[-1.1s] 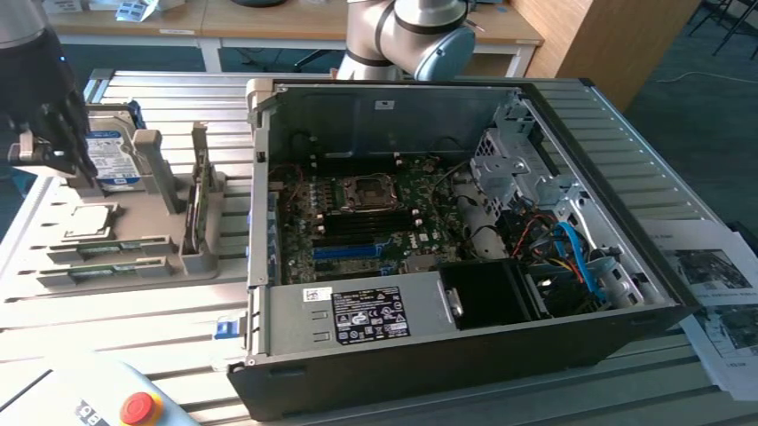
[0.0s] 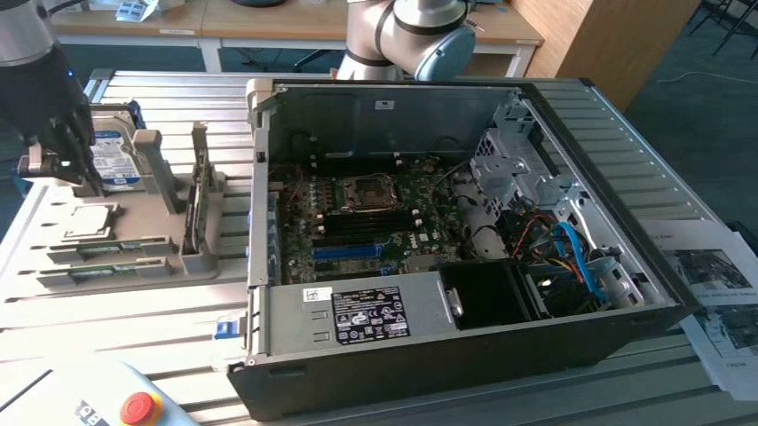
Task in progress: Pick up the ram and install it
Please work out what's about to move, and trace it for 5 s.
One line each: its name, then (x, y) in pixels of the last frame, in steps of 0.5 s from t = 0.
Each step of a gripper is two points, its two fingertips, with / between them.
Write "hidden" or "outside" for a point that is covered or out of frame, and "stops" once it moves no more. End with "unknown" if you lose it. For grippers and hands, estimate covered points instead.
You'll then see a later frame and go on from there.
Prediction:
gripper: (94, 186)/(91, 194) (96, 189)/(93, 198) (97, 191)/(94, 200) (97, 192)/(94, 200) (96, 195)/(93, 203) (94, 199)/(91, 208) (92, 204)/(89, 213) (90, 209)/(87, 218) (88, 215)/(85, 224) (86, 221)/(83, 230) (84, 226)/(81, 235)

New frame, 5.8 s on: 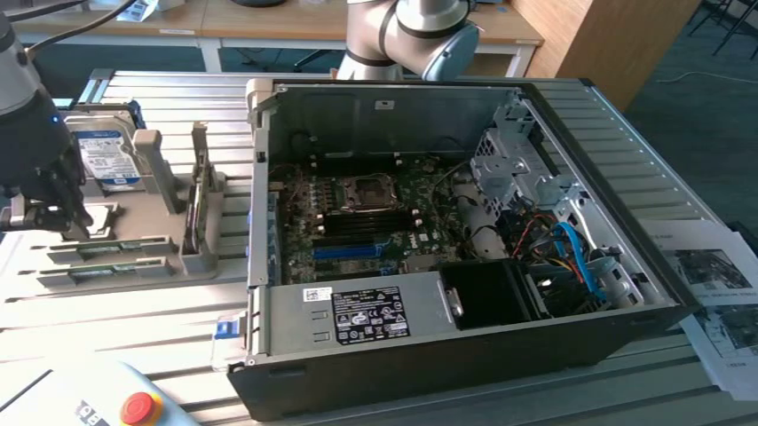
gripper: (84, 227)/(81, 237) (86, 230)/(83, 239) (88, 232)/(85, 242) (90, 235)/(87, 245) (92, 237)/(89, 247) (94, 240)/(91, 250) (95, 243)/(93, 252) (97, 245)/(95, 255) stops

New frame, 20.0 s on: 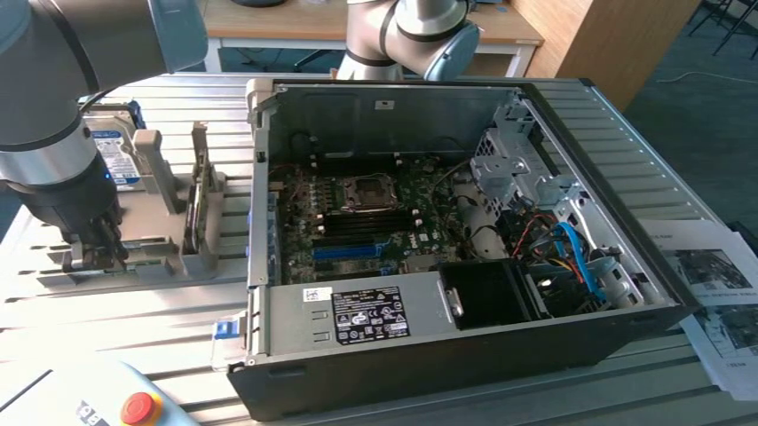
green RAM stick: (102, 271) (102, 271) (102, 271) (102, 271) (103, 270) (103, 270) (102, 269) (102, 269) (99, 265) (95, 260) (90, 254)
gripper: (120, 260)/(118, 269) (120, 260)/(118, 269) (120, 260)/(118, 269) (120, 260)/(118, 269) (120, 261)/(119, 268) (119, 264)/(119, 265) (119, 264)/(119, 265) (119, 264)/(119, 265) (117, 260)/(117, 262) (113, 255)/(113, 257) (110, 249)/(109, 251)

